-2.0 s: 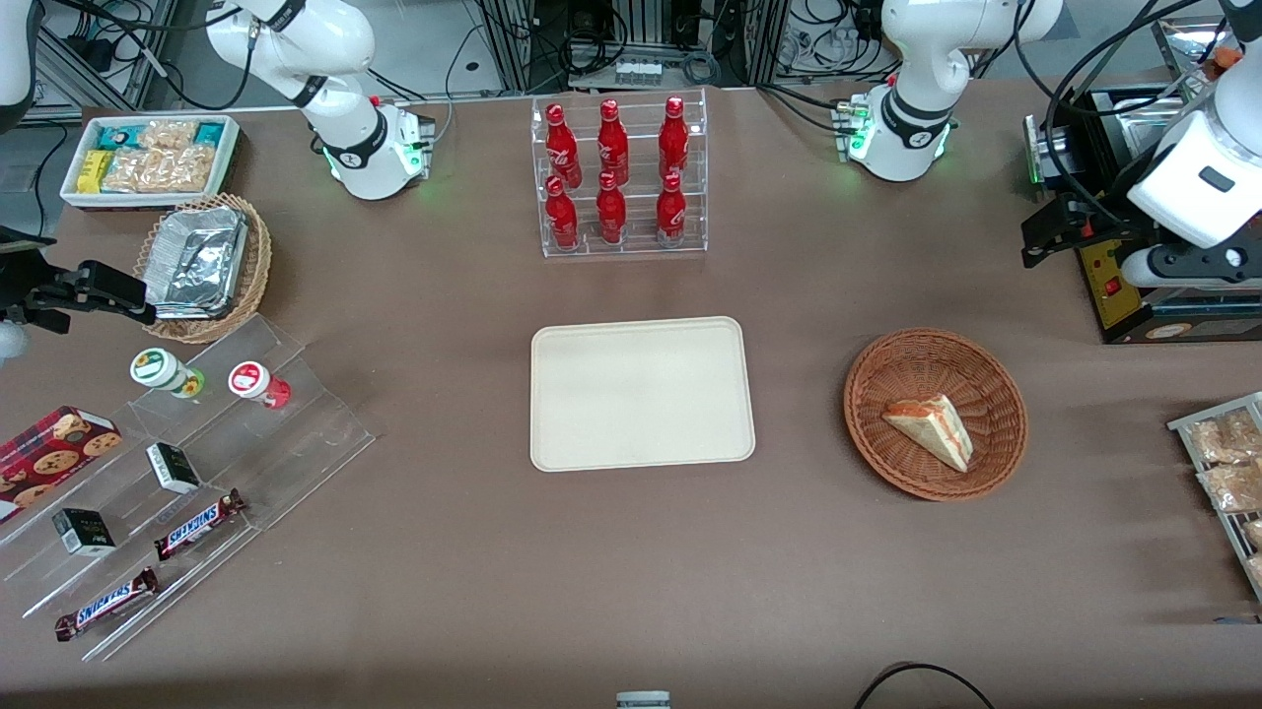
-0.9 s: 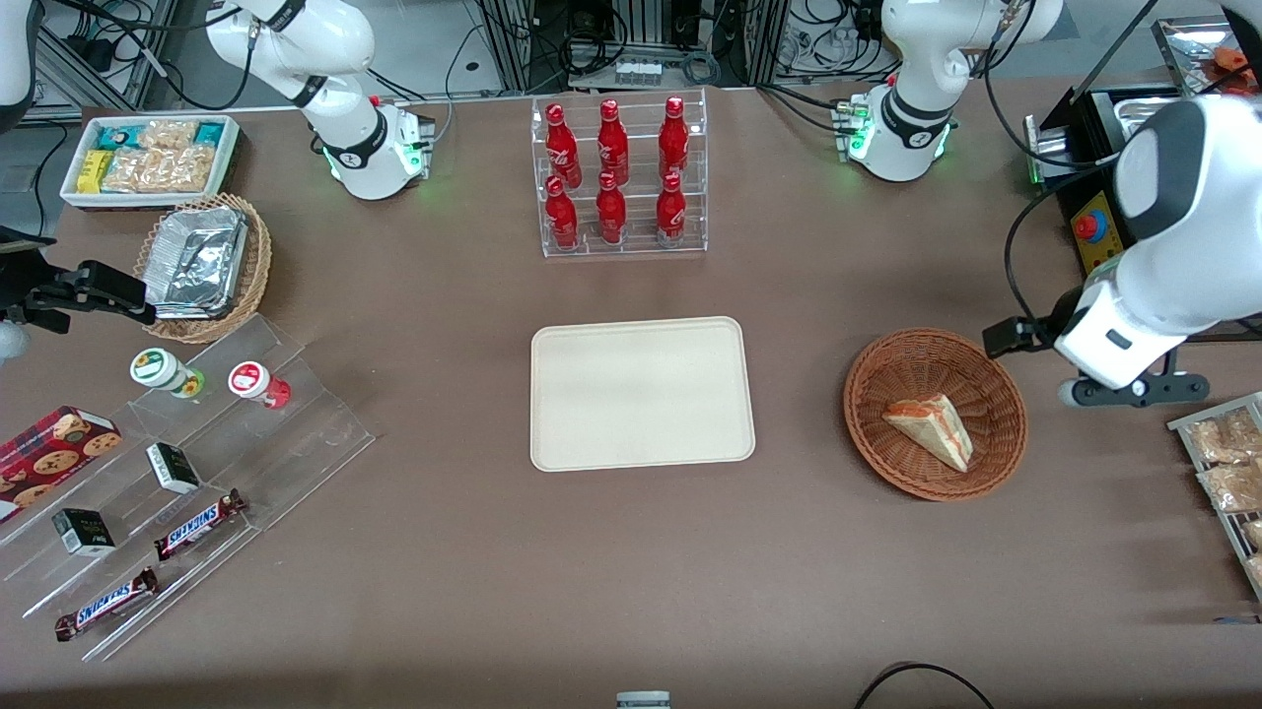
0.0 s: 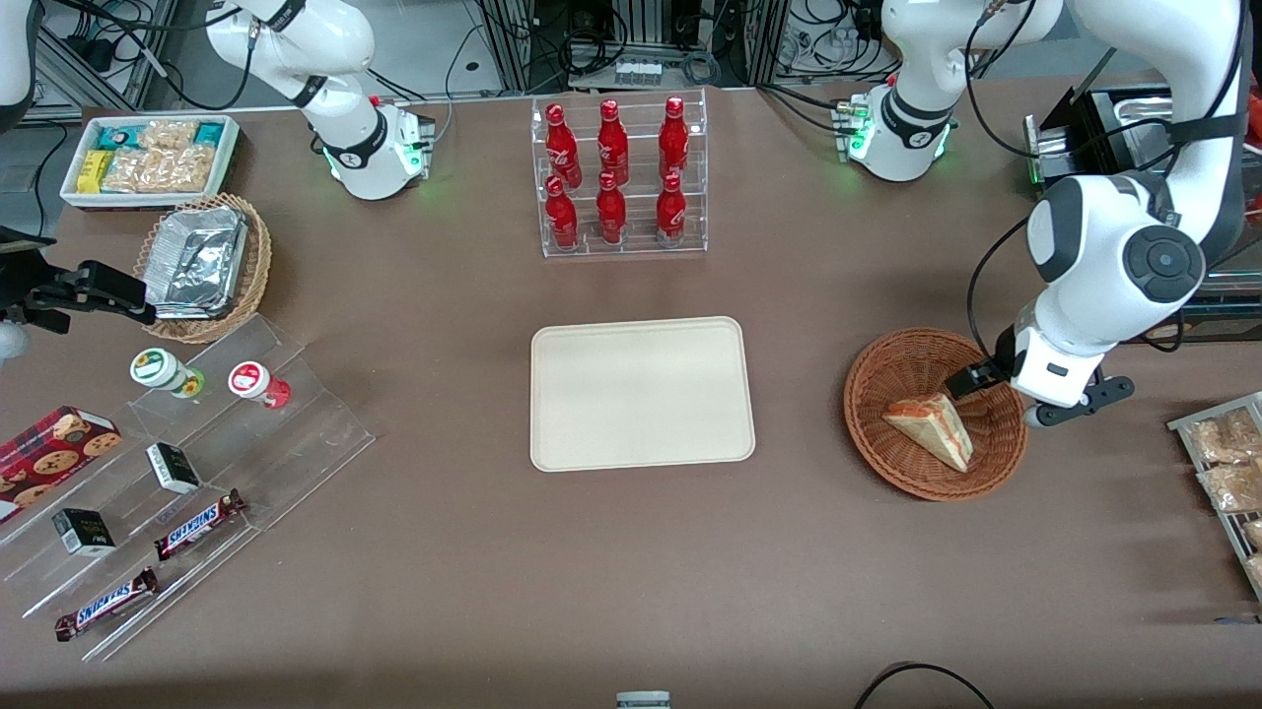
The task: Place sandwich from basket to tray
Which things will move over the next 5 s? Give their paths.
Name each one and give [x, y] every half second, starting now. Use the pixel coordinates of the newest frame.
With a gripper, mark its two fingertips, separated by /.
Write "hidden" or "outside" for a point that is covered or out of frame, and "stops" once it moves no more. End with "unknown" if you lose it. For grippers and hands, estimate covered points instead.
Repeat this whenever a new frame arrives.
triangular sandwich: [935, 427] [935, 427] [935, 427] [935, 427] [935, 428] [934, 430] [915, 429] [856, 408] [797, 388] [735, 371] [692, 377]
gripper: [956, 393]/[1009, 372] [951, 411]/[994, 380] [934, 422]/[973, 390] [920, 424]/[960, 392] [916, 427]/[953, 396] [923, 421]/[938, 409] [922, 417]/[929, 412] [892, 392]/[900, 387] [801, 360]/[811, 357] [722, 333]/[733, 332] [663, 336]/[672, 336]

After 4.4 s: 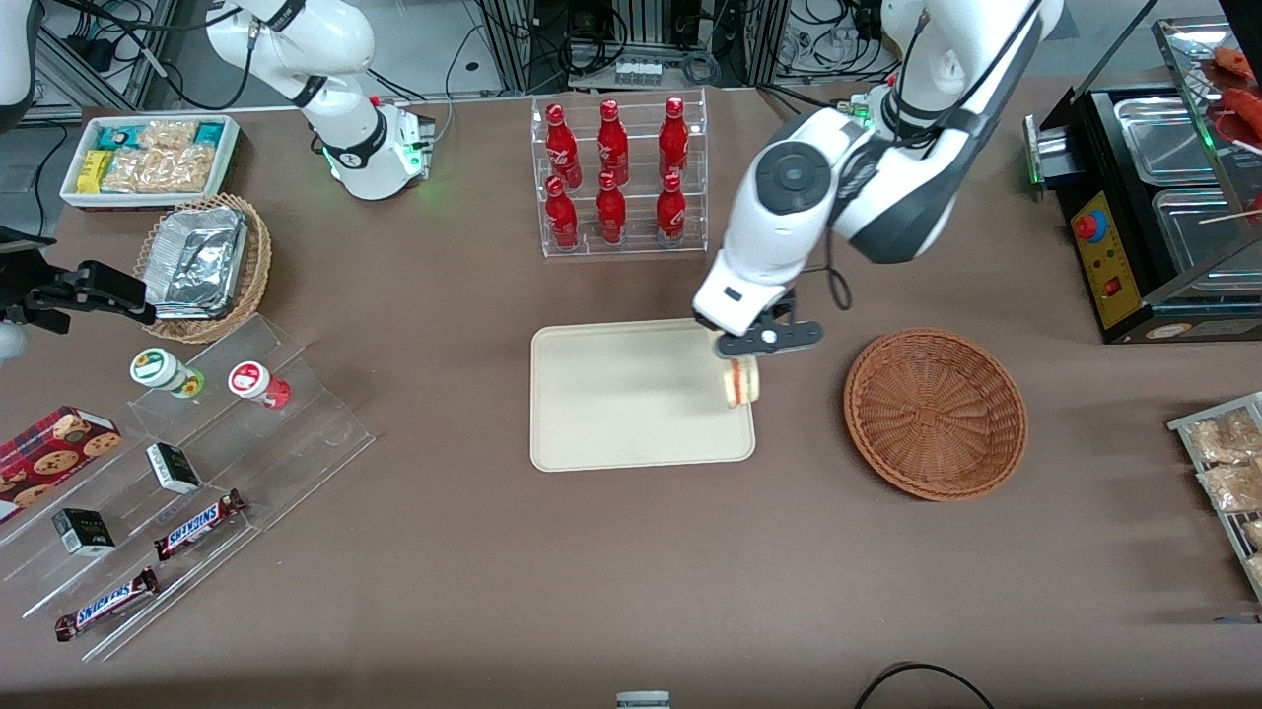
triangular sandwich: [739, 370] [696, 376] [653, 382] [635, 387] stops
gripper: [728, 333]/[739, 332] [667, 334]/[676, 334] [642, 353]/[651, 353] [633, 361]/[642, 361] [622, 363]/[642, 363] [608, 369]/[661, 367] [650, 353]/[711, 337] [731, 320]/[796, 299] [875, 292]/[951, 281] [977, 266]/[1057, 263] [1060, 258]/[1142, 257]

